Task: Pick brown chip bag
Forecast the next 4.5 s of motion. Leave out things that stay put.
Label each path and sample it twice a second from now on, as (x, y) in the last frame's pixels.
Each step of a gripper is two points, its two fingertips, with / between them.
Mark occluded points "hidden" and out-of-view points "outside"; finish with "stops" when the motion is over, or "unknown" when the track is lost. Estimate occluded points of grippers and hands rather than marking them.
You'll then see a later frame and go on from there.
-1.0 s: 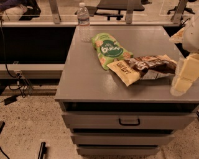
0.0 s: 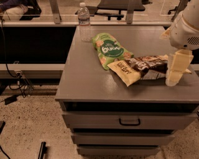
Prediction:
brown chip bag: (147, 69) (147, 69) (147, 69) (147, 69) (147, 69) (147, 68) (147, 66) (147, 65) (148, 63) (153, 49)
robot gripper: (170, 84)/(160, 37) (168, 83)/(157, 42) (165, 82)/(154, 47) (164, 84)/(152, 49) (160, 82)/(151, 54) (156, 78)/(151, 59) (155, 74)/(152, 59) (154, 71)/(153, 59) (154, 68)/(154, 57) (160, 55)/(161, 42)

